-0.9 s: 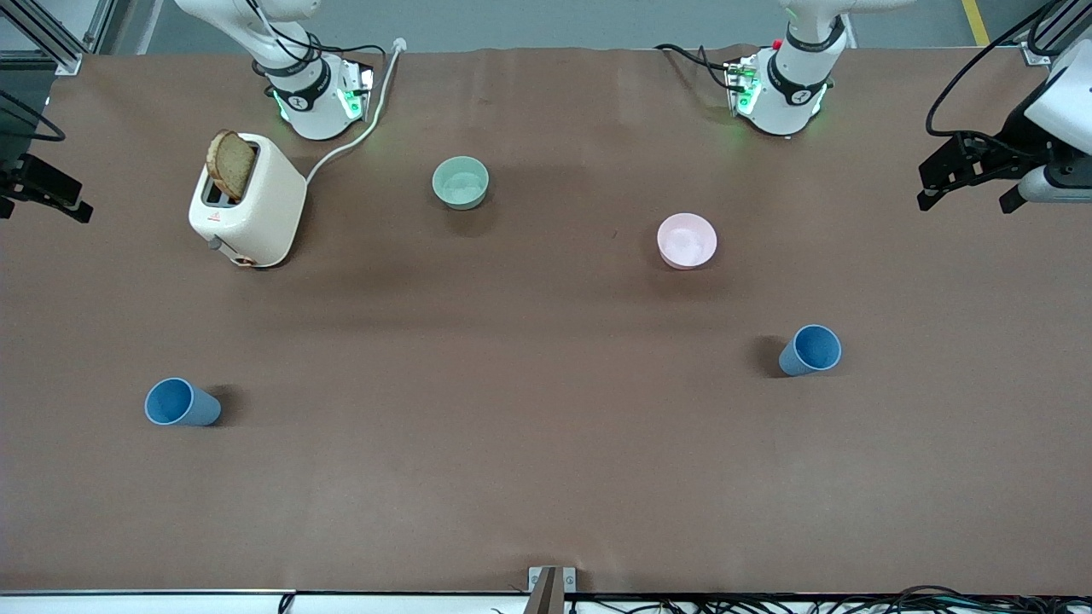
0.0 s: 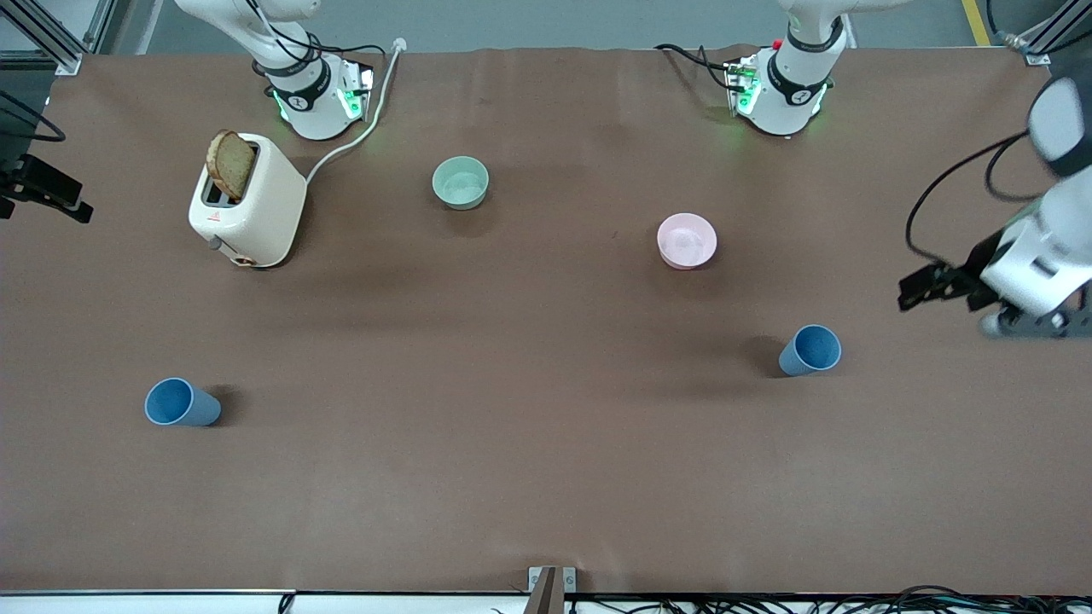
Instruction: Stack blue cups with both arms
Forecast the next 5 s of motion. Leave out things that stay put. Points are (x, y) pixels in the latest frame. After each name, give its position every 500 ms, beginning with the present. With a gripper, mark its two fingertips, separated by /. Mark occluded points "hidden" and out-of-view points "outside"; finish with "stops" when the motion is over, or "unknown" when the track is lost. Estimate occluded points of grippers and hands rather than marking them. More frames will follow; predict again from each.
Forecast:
blue cup: (810, 350) (810, 350) (810, 350) (805, 346) (715, 336) (625, 326) (548, 318) stops
blue cup: (181, 403) (181, 403) (181, 403) (181, 403) (172, 400) (164, 397) (150, 380) (101, 287) (115, 242) (252, 254) (425, 285)
robot's left gripper: (902, 310)/(964, 310) (845, 356)/(895, 355) (823, 342)/(862, 342) (818, 343)/(828, 343) (768, 351)/(770, 351) (627, 319)/(629, 318) (563, 313)/(565, 313) (554, 336)/(578, 328) (659, 334)/(718, 321) (799, 287)/(871, 280) (898, 230)/(972, 232)
robot's right gripper: (15, 212)/(88, 216) (6, 248)/(80, 250) (35, 353)/(99, 347) (115, 397)/(163, 390) (142, 398)/(168, 392) (156, 399)/(158, 399) (110, 386)/(113, 385) (64, 281)/(67, 280) (52, 227)/(55, 227) (213, 240)/(216, 241) (404, 271)/(406, 272)

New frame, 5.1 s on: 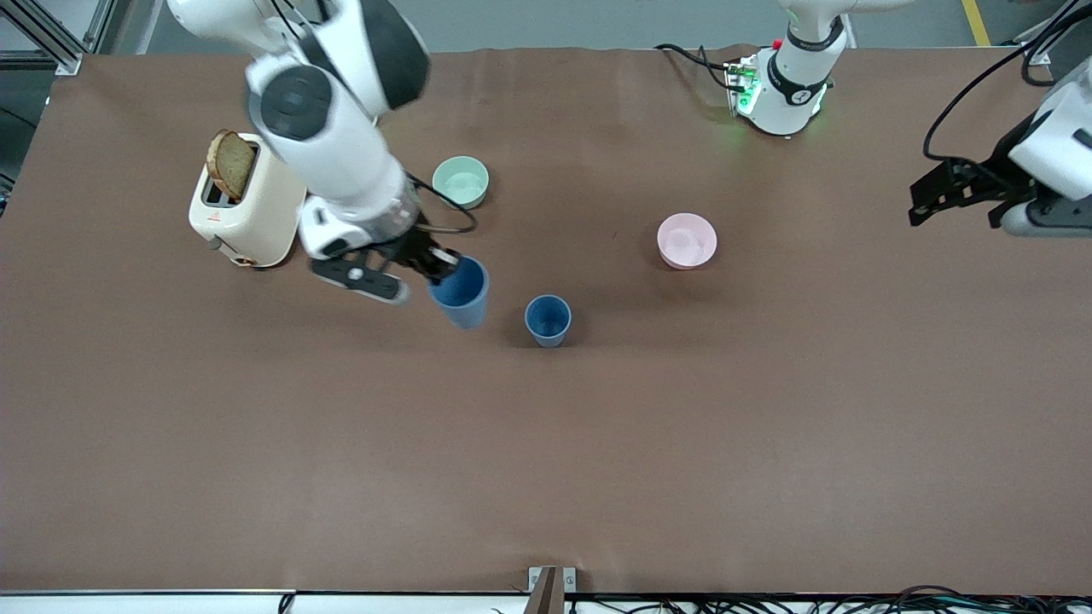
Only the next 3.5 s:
blue cup: (461, 292) (519, 308) (536, 303) (553, 297) (546, 317) stops
robot's left gripper: (914, 220)/(987, 221) (928, 194)/(1002, 195) (939, 191)/(1015, 190) (940, 191)/(1017, 190) (940, 186)/(1017, 185) stops
robot's right gripper: (436, 278)/(438, 279) (502, 296)/(504, 296) (531, 284)/(533, 285) (531, 286)/(534, 286) (492, 302)/(528, 312) (292, 341)/(344, 355) (109, 318)/(165, 326) (26, 230)/(92, 235)

